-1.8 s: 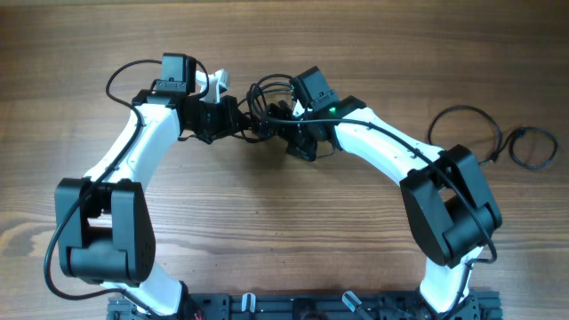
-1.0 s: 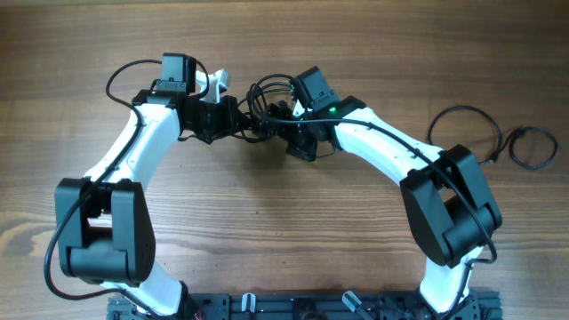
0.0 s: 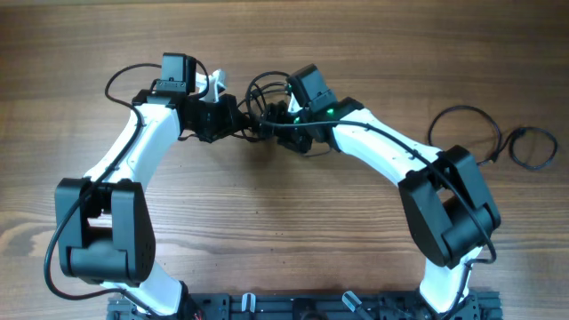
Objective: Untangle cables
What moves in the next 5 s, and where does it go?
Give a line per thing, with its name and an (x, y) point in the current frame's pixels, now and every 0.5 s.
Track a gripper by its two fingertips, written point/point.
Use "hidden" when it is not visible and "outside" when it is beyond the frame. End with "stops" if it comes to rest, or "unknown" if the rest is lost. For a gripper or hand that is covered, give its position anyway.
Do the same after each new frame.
robot's left gripper: (250, 123)/(250, 123) (248, 126)/(248, 126) (247, 126)/(247, 126) (257, 127)/(257, 127) (257, 124)/(258, 124) (257, 124)/(257, 124) (256, 123)/(256, 123) (246, 119)/(246, 119) (247, 114)/(247, 114) (247, 111)/(247, 111) (253, 108)/(253, 108)
robot's right gripper: (253, 130)/(277, 140) (246, 133)/(269, 141) (244, 134)/(266, 142) (252, 144)/(276, 150) (250, 141)/(279, 145) (249, 142)/(278, 145) (251, 160)/(279, 161) (269, 129)/(289, 129) (271, 126)/(285, 132) (261, 117)/(275, 129) (251, 125)/(262, 140)

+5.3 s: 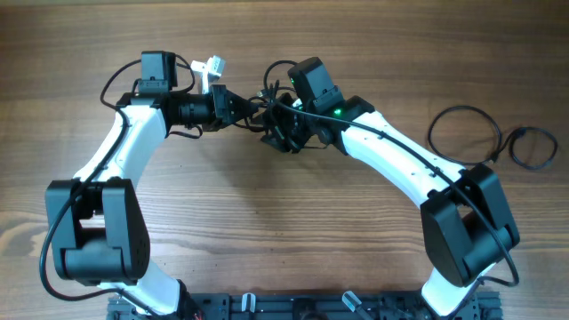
long thick black cable: (270, 112) (271, 111) (275, 108) (273, 108) (284, 112) (314, 128) (301, 134) (285, 135) (266, 132) (256, 128) (300, 116)
thin coiled black cable: (265, 109) (267, 108) (270, 105) (266, 105) (275, 107) (305, 113) (291, 117) (267, 119) (233, 120) (203, 119) (192, 113)
robot's left gripper: (256, 108)/(256, 108) (256, 108)/(257, 108) (252, 109)/(252, 109) (242, 113)/(243, 113) (246, 116)/(247, 115) (203, 118)/(219, 110) (234, 118)/(255, 102) (274, 129)/(296, 118) (267, 123)/(267, 123) (175, 127)/(175, 127) (165, 131)/(166, 130)
robot's right gripper: (253, 121)/(262, 136) (261, 121)/(265, 128) (270, 119)/(270, 119) (297, 108)/(298, 108) (315, 105)/(316, 106) (347, 110)/(348, 110) (318, 117)/(318, 117) (309, 121)/(309, 121) (317, 122)/(317, 122) (339, 122)/(339, 122) (404, 76)/(404, 76)

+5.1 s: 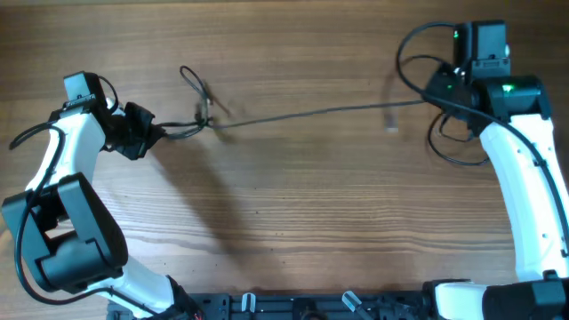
long thick black cable: (311, 113) (340, 124) (334, 126) (318, 131) (293, 136) (281, 137) (283, 131) (286, 129) (289, 128) stops
robot's left gripper: (163, 133)/(163, 133) (143, 143)/(144, 143) (145, 141)/(146, 141) (154, 137)/(155, 136) (157, 136)/(157, 136) stops
robot's right gripper: (449, 91)/(449, 91) (528, 99)/(528, 99) (492, 100)/(513, 114) (418, 86)/(455, 106) (312, 105)/(351, 111) (342, 113)/(386, 114) (335, 75)/(377, 74) (301, 82)/(338, 69) (236, 116)/(266, 95) (201, 146)/(237, 145) (198, 157)/(226, 168)

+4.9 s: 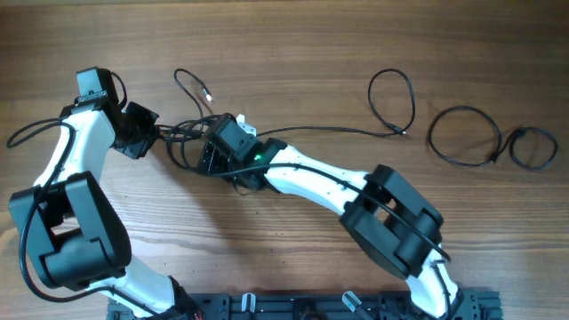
long thick black cable: (292, 126) (295, 124) (302, 120) (342, 116) (387, 117) (403, 114) (401, 108) (400, 108) (397, 107) (397, 108) (397, 116)
thin coiled black cable: (186, 115) (186, 115) (187, 115) (189, 114) (198, 111) (230, 113) (269, 116) (266, 118) (259, 121) (261, 123) (298, 123)
robot's left gripper: (159, 135)/(159, 134) (160, 135)/(160, 134) (160, 135)/(160, 134) (162, 134)/(162, 134) (164, 133)/(164, 133) (206, 118)/(206, 118) (239, 119)/(246, 114) (230, 125)/(255, 108) (242, 116)/(242, 116) (243, 117)/(243, 117) (221, 127)/(249, 105)
robot's right gripper: (199, 162)/(230, 172) (211, 146)/(224, 151) (223, 151)/(223, 151) (304, 113)/(304, 113) (417, 114)/(423, 116) (392, 98)/(435, 112) (377, 95)/(419, 105) (284, 102)/(319, 90) (251, 136)/(280, 116) (241, 139)/(251, 130) (288, 115)/(288, 115)

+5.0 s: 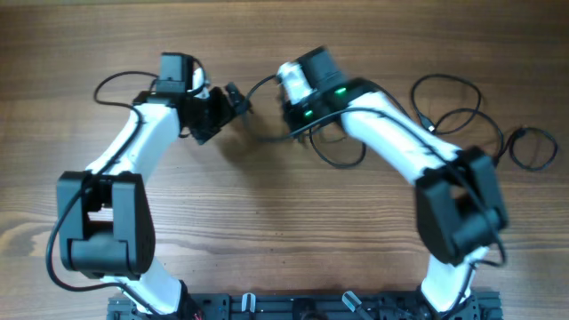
thin coiled black cable: (298, 123) (394, 114) (416, 115) (419, 115) stops
robot's left gripper: (221, 127)/(249, 105) (195, 129)/(222, 104) (193, 129)/(221, 105) (193, 129)/(221, 105) (193, 130)/(221, 105) (193, 130)/(221, 105) (193, 129)/(221, 105) (193, 130)/(221, 105) (193, 130)/(221, 105) (185, 116)/(215, 92) (125, 122)/(168, 100)
robot's right gripper: (288, 115)/(288, 115) (412, 107)/(412, 107) (423, 92)/(466, 103) (433, 72)/(478, 84) stops

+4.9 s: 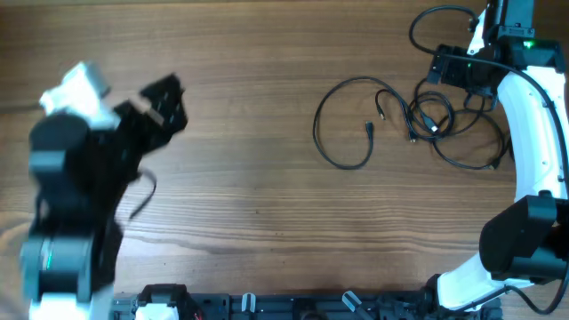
robot's left gripper: (134, 101)/(175, 79) (116, 179)/(160, 159) (96, 198)/(139, 191) (101, 159)/(151, 169) (137, 156)/(178, 158) (158, 172)/(195, 167) stops

